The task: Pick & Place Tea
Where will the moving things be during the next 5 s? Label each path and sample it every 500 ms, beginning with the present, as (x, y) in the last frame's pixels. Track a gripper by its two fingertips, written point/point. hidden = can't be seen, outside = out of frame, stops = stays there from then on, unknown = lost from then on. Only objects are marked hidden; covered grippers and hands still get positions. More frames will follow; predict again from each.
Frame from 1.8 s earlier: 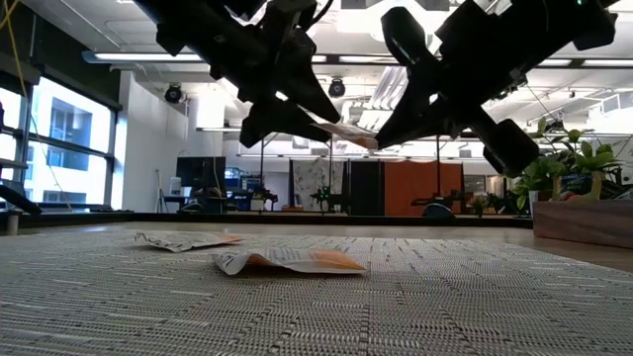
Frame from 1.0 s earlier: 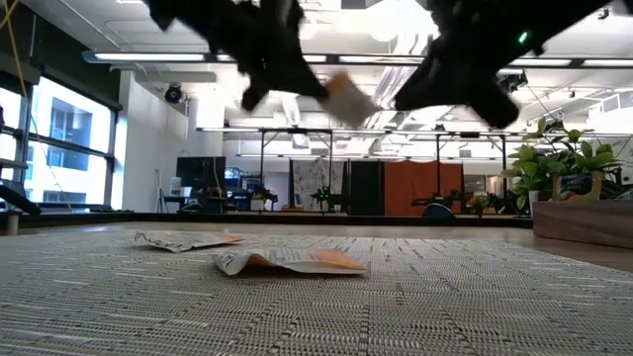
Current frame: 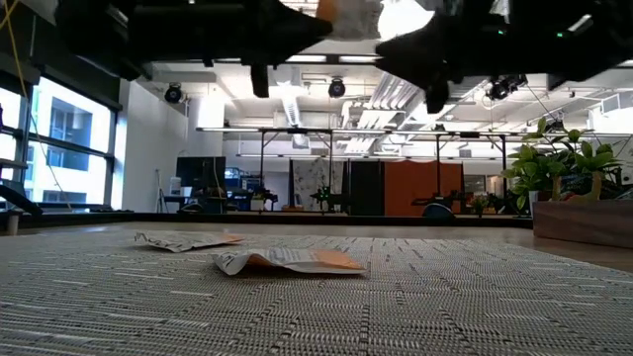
white and orange tea packet: (348, 15) (352, 22) (353, 39) (376, 62) (432, 79) hidden hidden hidden hidden hidden hidden
robot's left gripper: (331, 26)/(331, 26) (338, 32)/(338, 32) (336, 40)/(336, 40) (336, 78)/(341, 69) (332, 96)/(343, 80) (329, 101)/(341, 86) (329, 101)/(341, 86) (329, 100)/(341, 85) (337, 95)/(346, 77) (238, 194)/(247, 159) (135, 203)/(151, 177)
robot's right gripper: (378, 50)/(377, 61) (371, 23)/(366, 42) (367, 39)/(366, 41) (371, 59)/(371, 59) (486, 68)/(486, 68) outside outside outside (505, 101)/(508, 109) (384, 77)/(382, 85) (293, 154)/(294, 158)

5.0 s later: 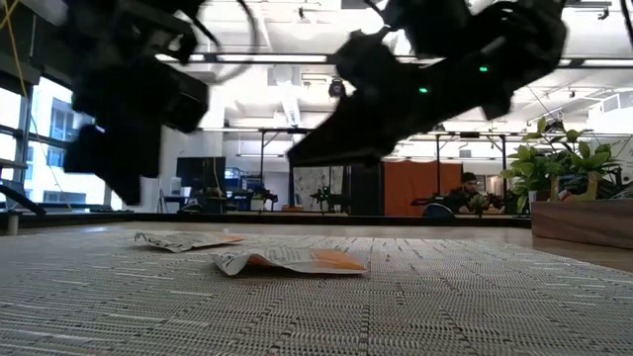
white and orange tea packet: (188, 240) (188, 240) (204, 236) (203, 236) (219, 223) (265, 121) (304, 28) (310, 29) (311, 19) hidden hidden
white and orange tea packet: (290, 261) (290, 261) (304, 259) stops
robot's left gripper: (135, 203)/(151, 177) (94, 210)/(118, 193) (130, 246)/(155, 231) (161, 237)/(172, 229) (182, 217)/(182, 217) (242, 94)/(242, 94) (287, 29)/(287, 29) (293, 29)/(293, 29) (293, 23)/(293, 23) outside outside
robot's right gripper: (293, 154)/(294, 158) (227, 190)/(231, 193) (243, 241)/(247, 242) (244, 244)/(249, 244) (248, 197)/(252, 198) (334, 62)/(336, 66) (352, 33)/(353, 44) (325, 13)/(326, 23) (318, 30)/(319, 39) outside/(323, 10) (319, 14)/(319, 25)

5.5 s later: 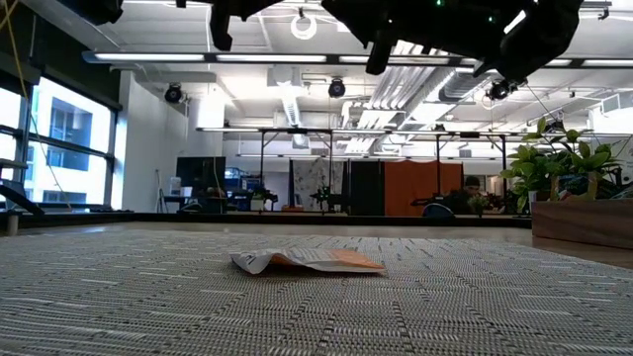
white and orange tea packet: hidden (313, 0) (318, 22) (358, 32) (384, 74) (386, 97) (384, 96) hidden (341, 4) (352, 15) (362, 31)
robot's left gripper: outside (304, 0)/(304, 0) (308, 30)/(309, 30) (311, 54)/(311, 54) (332, 48)/(332, 48) (364, 88)/(366, 73) (373, 91)/(373, 90) (361, 66)/(361, 66) outside (354, 29)/(354, 29) (355, 33)/(355, 32)
robot's right gripper: outside outside (322, 33)/(322, 33) (366, 12)/(366, 12) (412, 102)/(412, 102) (412, 105)/(412, 105) (404, 99)/(404, 100) (424, 64)/(418, 75) (428, 1)/(423, 15) (375, 19)/(373, 32) (370, 30)/(370, 31)

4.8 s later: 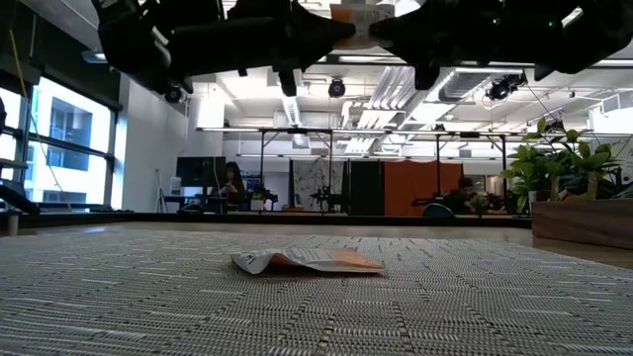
white and orange tea packet: (362, 27) (362, 37) (431, 70) (587, 114) hidden hidden hidden hidden hidden hidden hidden
robot's left gripper: (354, 29)/(354, 29) (356, 52)/(357, 45) (353, 84)/(358, 67) (347, 101)/(354, 87) (342, 125)/(350, 113) (339, 132)/(348, 121) (339, 132)/(348, 121) (339, 132)/(348, 121) (339, 133)/(348, 121) (337, 141)/(345, 130) (268, 141)/(264, 101)
robot's right gripper: (370, 28)/(369, 35) (370, 41)/(370, 42) (437, 75)/(437, 75) outside outside outside outside outside (606, 114)/(619, 128) (453, 55)/(448, 73) (352, 174)/(345, 182)

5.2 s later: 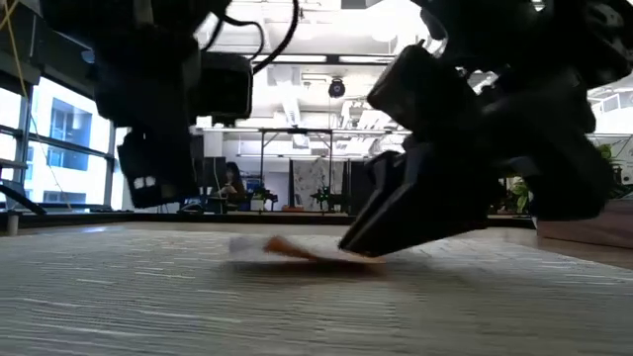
white and orange tea packet: (304, 250) (275, 241) (277, 239) (282, 243) (322, 196) (337, 189) (354, 161) (379, 111) (404, 61) (393, 42) (359, 43)
robot's left gripper: (185, 188)/(180, 142) (171, 250)/(192, 214) (228, 245)/(247, 214) (245, 225)/(246, 223) (292, 173)/(292, 173) (307, 169)/(307, 169) (315, 157)/(315, 157) (296, 163)/(298, 159) (278, 63)/(282, 55) (337, 43)/(342, 34) (341, 31)/(345, 25)
robot's right gripper: (358, 250)/(349, 247) (353, 291)/(350, 288) (351, 289)/(349, 287) (336, 241)/(331, 237) (311, 135)/(310, 148) (321, 162)/(318, 174) (328, 168)/(327, 170) (339, 166)/(339, 167) (399, 27)/(399, 28) outside outside

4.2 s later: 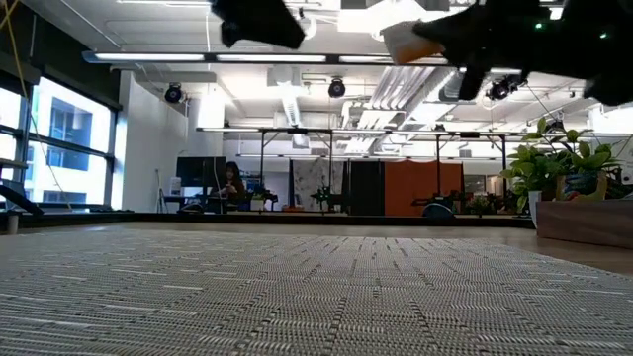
white and orange tea packet: (413, 42) (379, 42) (345, 43) (307, 58) (301, 84) (298, 101) (350, 146) (577, 112) hidden hidden hidden
robot's left gripper: (300, 49)/(304, 42) (340, 35)/(345, 26) (342, 30)/(343, 29) (291, 82)/(291, 81) (277, 121)/(277, 121) (273, 126)/(273, 126) (269, 143)/(268, 140) (266, 144)/(268, 142) (275, 138)/(280, 135) stops
robot's right gripper: (415, 28)/(415, 28) outside outside (351, 28)/(351, 38) (306, 52)/(306, 68) (299, 76)/(299, 77) (351, 115)/(351, 115) (556, 86)/(556, 86) outside outside outside

